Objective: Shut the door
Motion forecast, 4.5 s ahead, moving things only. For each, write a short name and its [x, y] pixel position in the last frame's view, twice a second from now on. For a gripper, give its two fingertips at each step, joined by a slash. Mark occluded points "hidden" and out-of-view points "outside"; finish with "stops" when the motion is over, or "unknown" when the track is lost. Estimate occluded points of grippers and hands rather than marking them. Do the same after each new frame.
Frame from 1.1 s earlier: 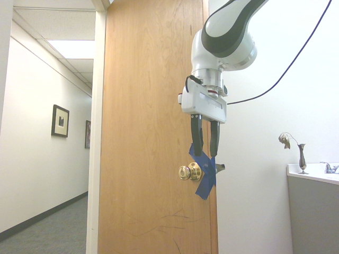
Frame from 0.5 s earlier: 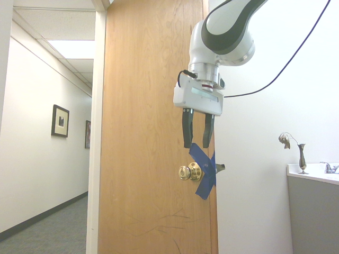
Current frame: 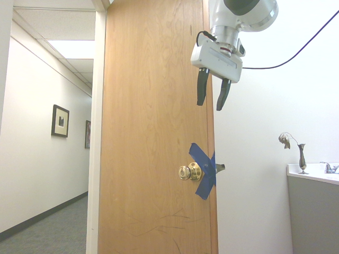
wooden door: [158, 130] [158, 130] [158, 130] [149, 129] [126, 129] [93, 128] [76, 130] [76, 130] [69, 132] [66, 132]
robot gripper: [200, 105]/[218, 110] [220, 108]/[239, 113] [227, 118]/[247, 122] [205, 132]/[225, 136] [158, 141]/[180, 145] [128, 144]/[150, 148] [139, 128]/[160, 134] [127, 131]/[150, 138] [89, 134]/[113, 139] [66, 135]/[92, 139]

